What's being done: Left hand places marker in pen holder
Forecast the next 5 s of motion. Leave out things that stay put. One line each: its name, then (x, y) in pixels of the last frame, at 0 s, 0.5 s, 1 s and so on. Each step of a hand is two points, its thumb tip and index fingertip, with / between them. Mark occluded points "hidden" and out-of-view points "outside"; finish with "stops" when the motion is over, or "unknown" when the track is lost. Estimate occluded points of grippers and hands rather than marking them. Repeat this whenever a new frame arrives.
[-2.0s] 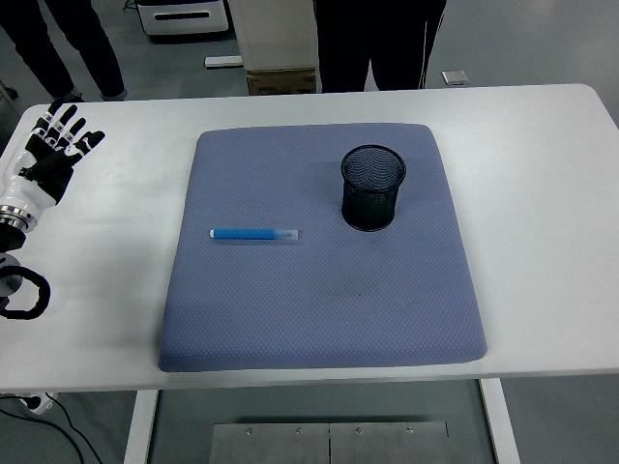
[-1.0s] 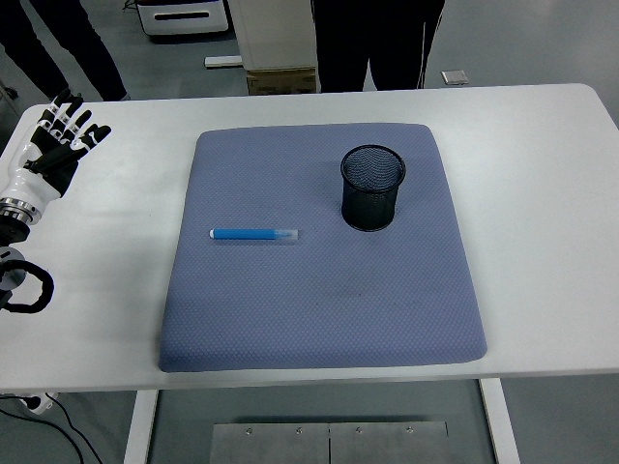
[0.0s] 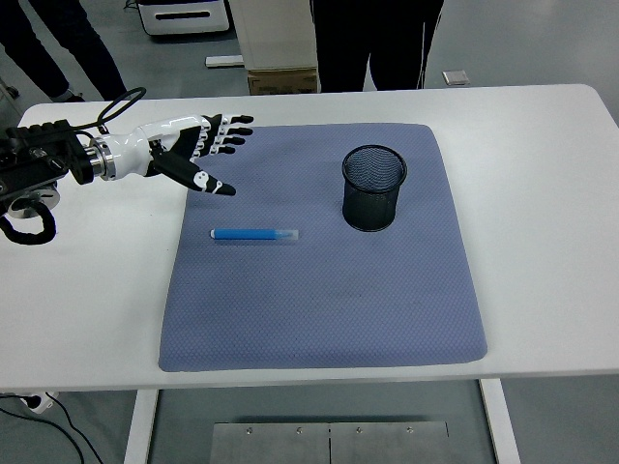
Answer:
blue marker with translucent cap: (254, 234) (254, 234) (254, 234) (254, 234) (254, 234) (254, 234) (250, 237) (248, 239) (246, 241) (244, 243) (242, 248)
white and black five-fingered robot hand: (235, 192)/(234, 151) (239, 266)/(284, 206) (235, 269)/(287, 211) (230, 275)/(287, 222) (233, 272)/(287, 219) (239, 271)/(294, 221) (244, 267)/(292, 236) (240, 269)/(288, 242) (238, 265)/(281, 246) (239, 264)/(275, 249) (240, 263)/(267, 253)

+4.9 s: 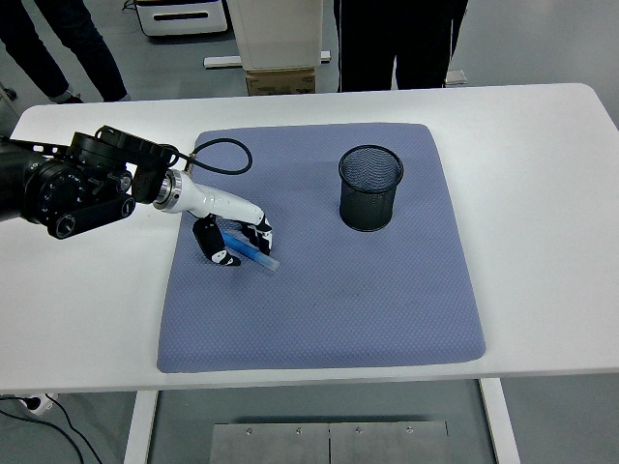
blue marker with translucent cap: (242, 247) (241, 248) (242, 249) (238, 232) (239, 233) (241, 248) (240, 249) (240, 250) (240, 248) (242, 238) (256, 218)
white and black five-fingered robot hand: (240, 264)/(268, 253) (241, 262)/(265, 254) (242, 259)/(256, 259) (243, 249)/(256, 247) (247, 247)/(262, 246) (242, 254)/(263, 253) (242, 257)/(258, 259) (242, 260)/(258, 262) (243, 259)/(257, 262) (246, 250)/(260, 252) (259, 229)/(275, 231)

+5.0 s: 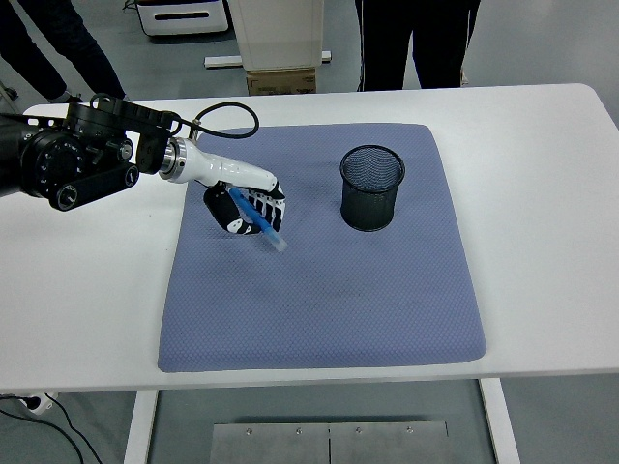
blue marker with translucent cap: (256, 218) (286, 200) (314, 188) (341, 176) (374, 168) (388, 164) (395, 152) (396, 142) (393, 138) (389, 136) (372, 181)
white and black five-fingered robot hand: (259, 229)/(275, 231) (288, 213)/(304, 213) (317, 200)/(333, 199) (344, 188)/(362, 182) (377, 181)/(397, 174) (394, 176)/(413, 165) (402, 163)/(419, 149) (404, 151)/(418, 137) (401, 145)/(411, 138) (397, 143)/(406, 140) (398, 147)/(390, 121)

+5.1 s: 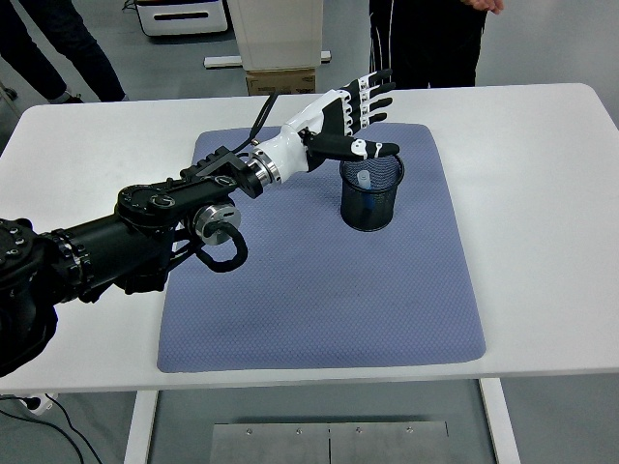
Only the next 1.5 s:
white and black five-fingered robot hand: (399, 149)/(386, 116) (298, 112)/(283, 90) (201, 114)/(186, 103) (143, 136)/(127, 122)

